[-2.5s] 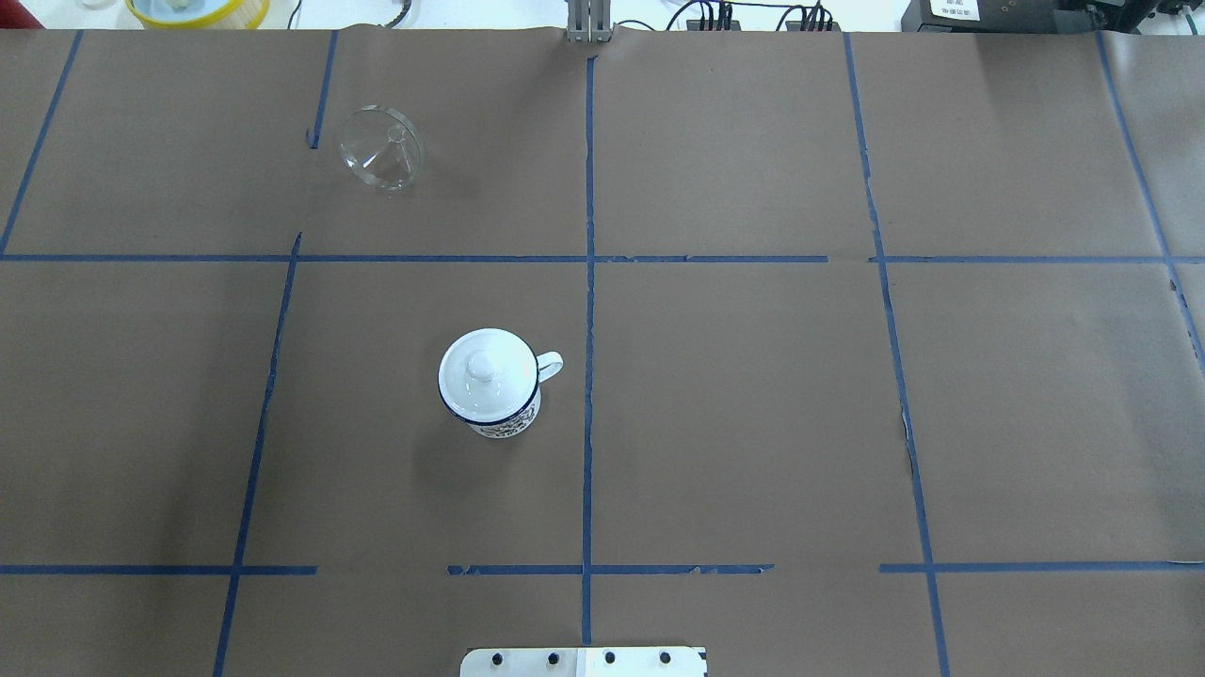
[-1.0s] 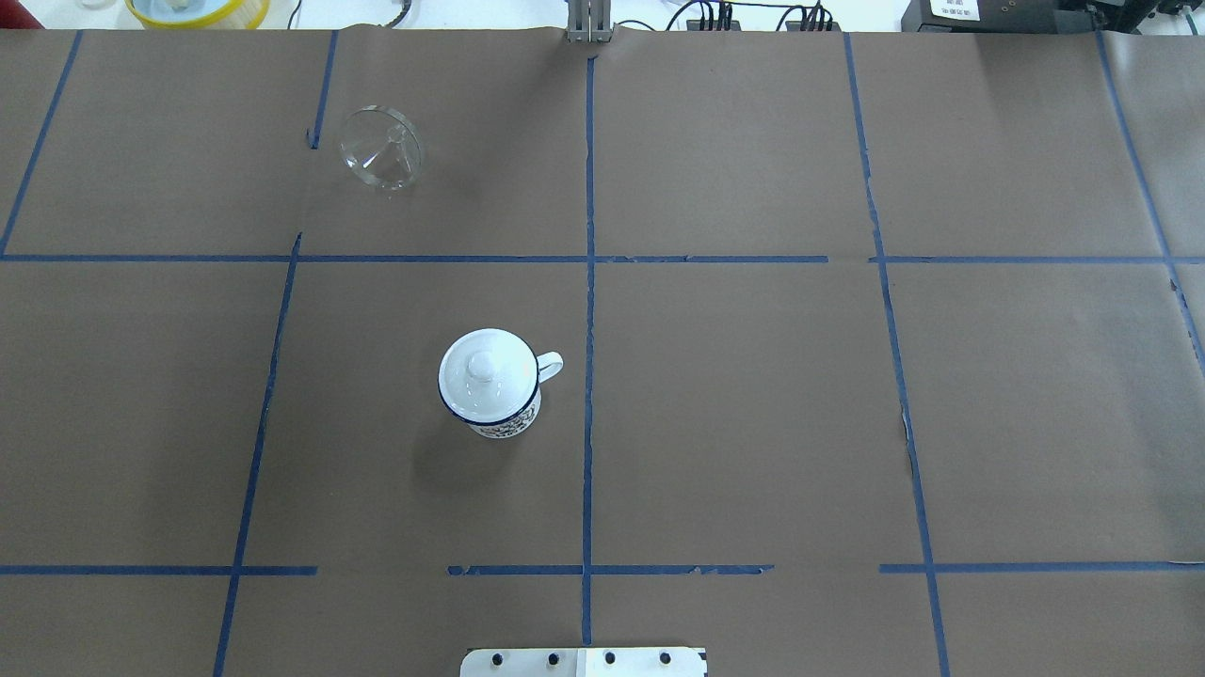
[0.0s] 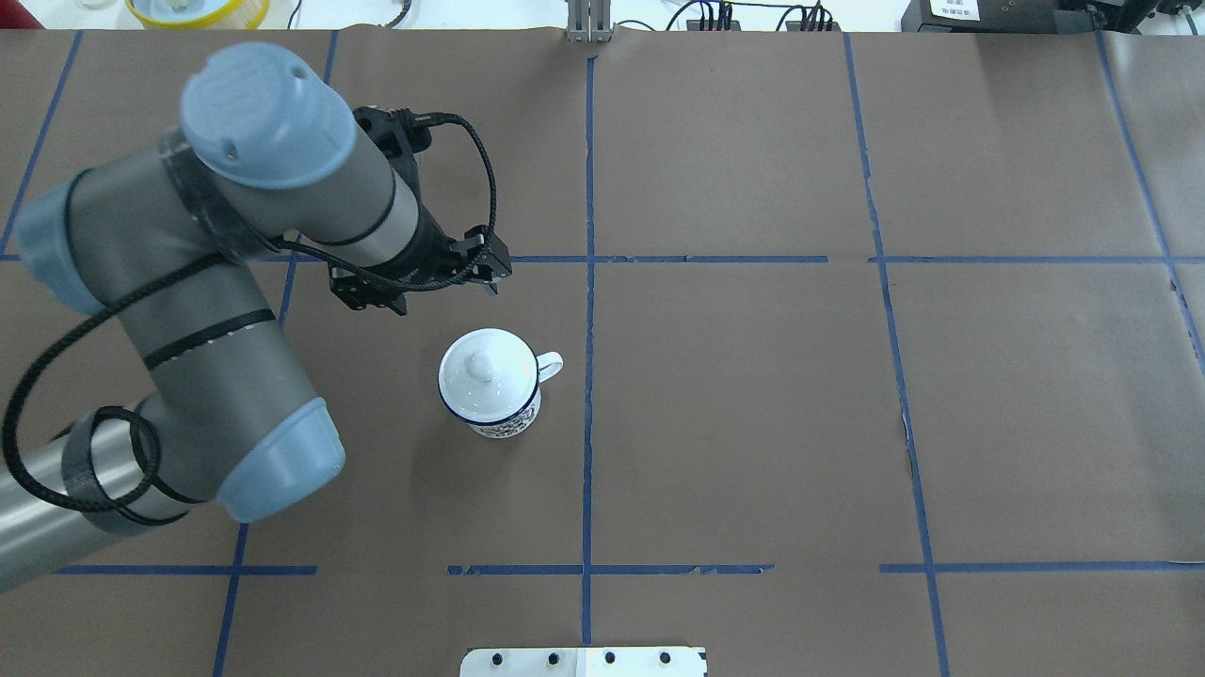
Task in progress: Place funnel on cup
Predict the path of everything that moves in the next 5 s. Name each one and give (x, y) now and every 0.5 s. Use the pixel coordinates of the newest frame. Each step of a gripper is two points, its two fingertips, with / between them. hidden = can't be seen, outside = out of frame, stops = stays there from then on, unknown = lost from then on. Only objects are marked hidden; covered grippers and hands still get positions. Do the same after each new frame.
white round lid: (488, 374) (488, 374) (488, 374) (488, 374) (488, 374) (488, 374) (488, 374) (485, 370) (468, 351) (375, 352) (357, 368)
robot's left gripper: (406, 304)/(488, 287) (433, 344)/(513, 326) (448, 359)/(515, 346) (456, 362)/(514, 351) (462, 374)/(517, 365) (463, 377)/(514, 368) (461, 376)/(513, 368) (469, 373)/(499, 368) (444, 345)/(476, 340) (343, 354)/(376, 351) (340, 367)/(369, 366)

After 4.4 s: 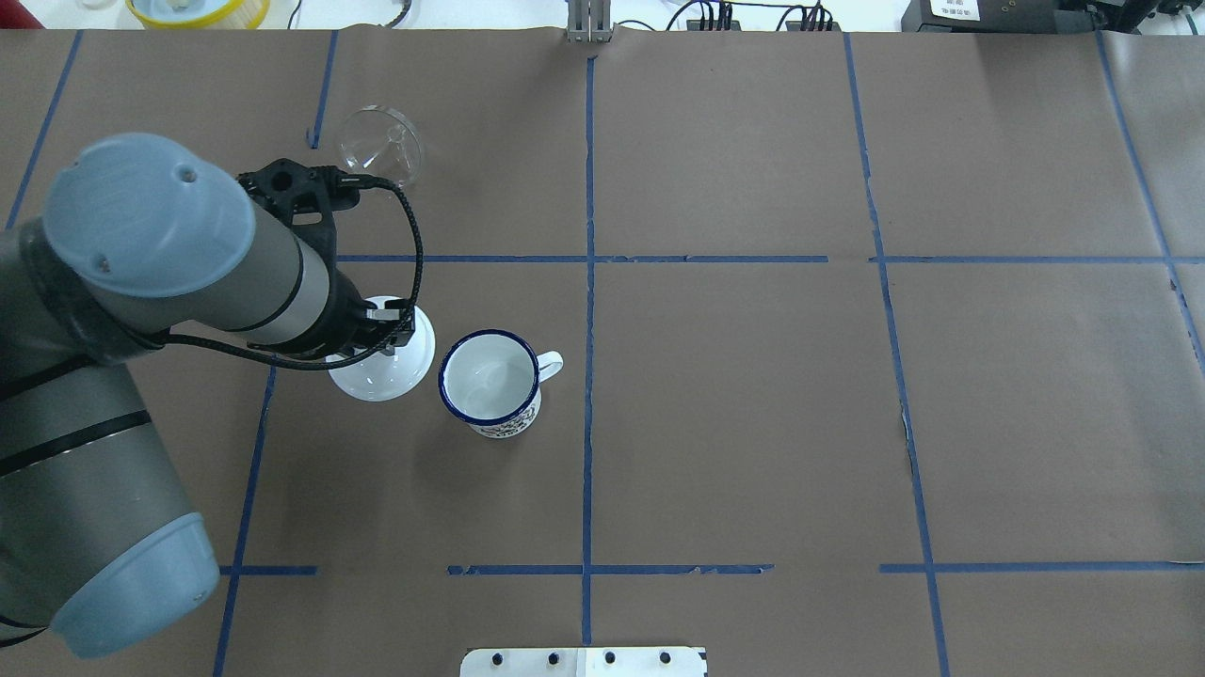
white round lid: (380, 348) (356, 367) (359, 371) stops
robot's left gripper: (359, 348)/(393, 345) (337, 367)/(367, 365) (339, 372)/(366, 373) (336, 374)/(363, 375) (323, 371)/(378, 373) (318, 309)/(392, 294) (354, 233)/(398, 173) (386, 177)/(400, 110) (372, 142)/(377, 78) (374, 140)/(378, 80) (378, 130)/(380, 89)

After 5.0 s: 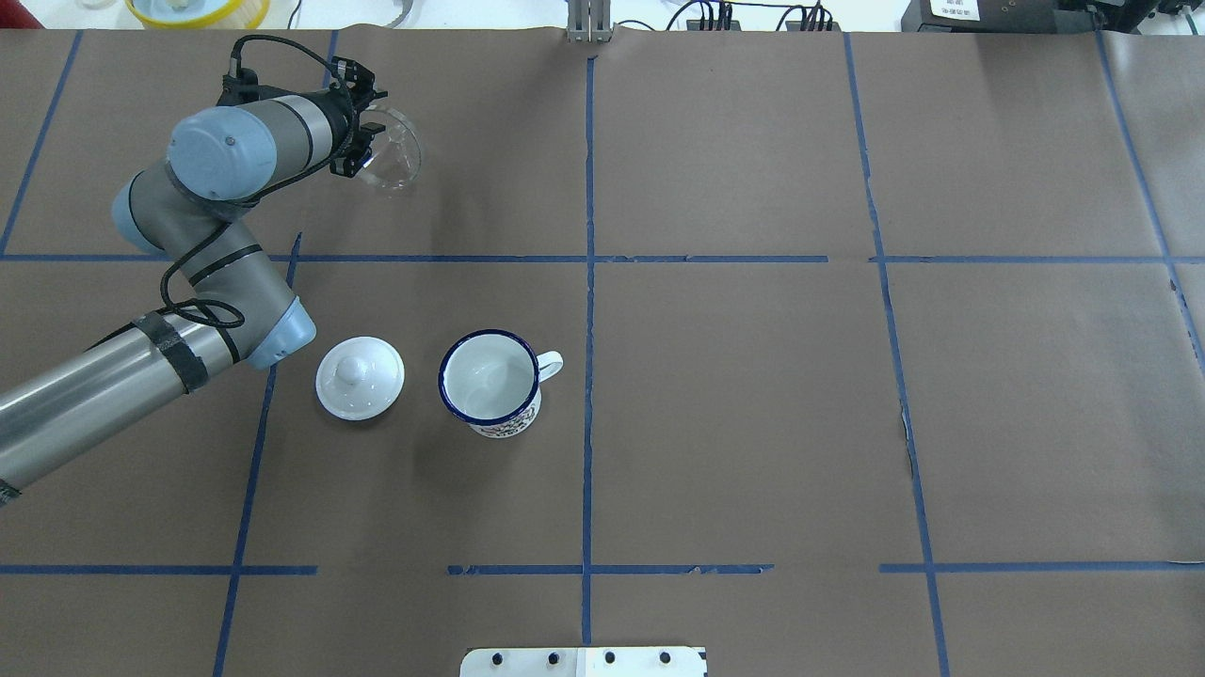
clear glass funnel: (380, 149) (379, 113) (409, 99) (422, 125) (427, 235) (437, 328) (459, 329) (474, 343) (482, 367) stops
robot's left gripper: (378, 130)/(380, 89) (382, 80)/(382, 77) (411, 38)/(411, 35) (443, 93)/(444, 90) (473, 243)/(475, 241) (485, 290)/(488, 288) (502, 299)/(505, 298) (514, 313)/(517, 312) (527, 348)/(530, 347) stops

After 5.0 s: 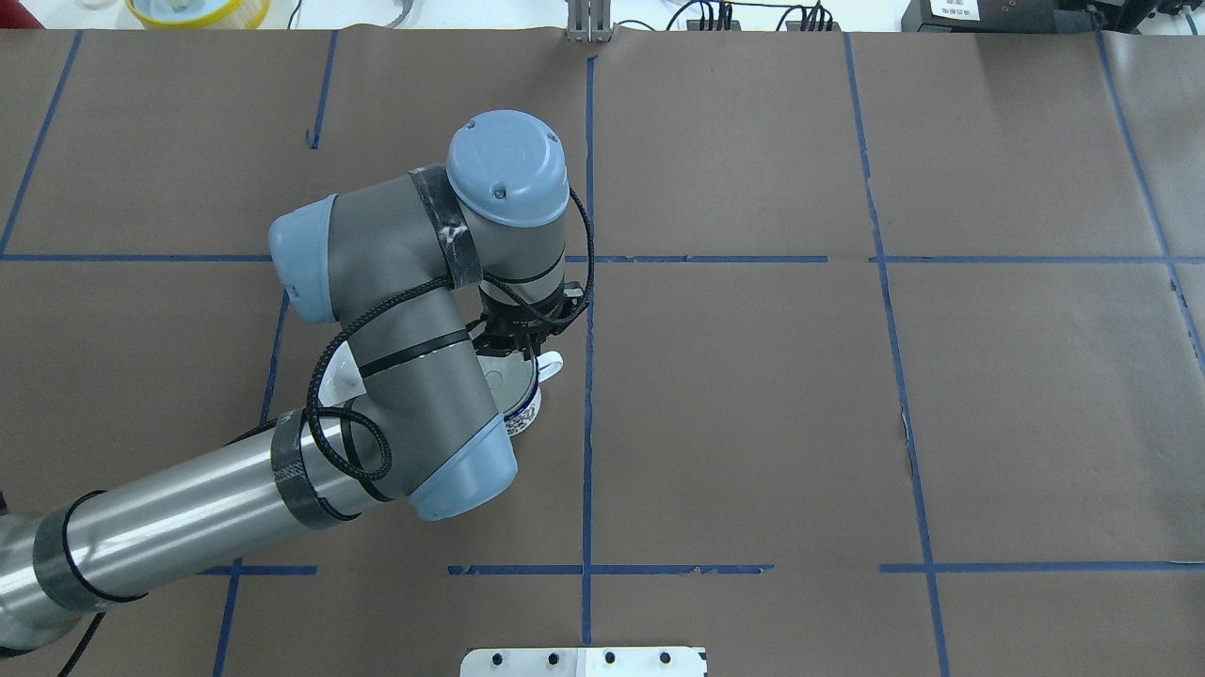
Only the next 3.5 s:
robot's left gripper: (526, 352)/(532, 350) (501, 349)/(545, 333) (319, 259)/(406, 253) outside/(23, 181) outside outside stops

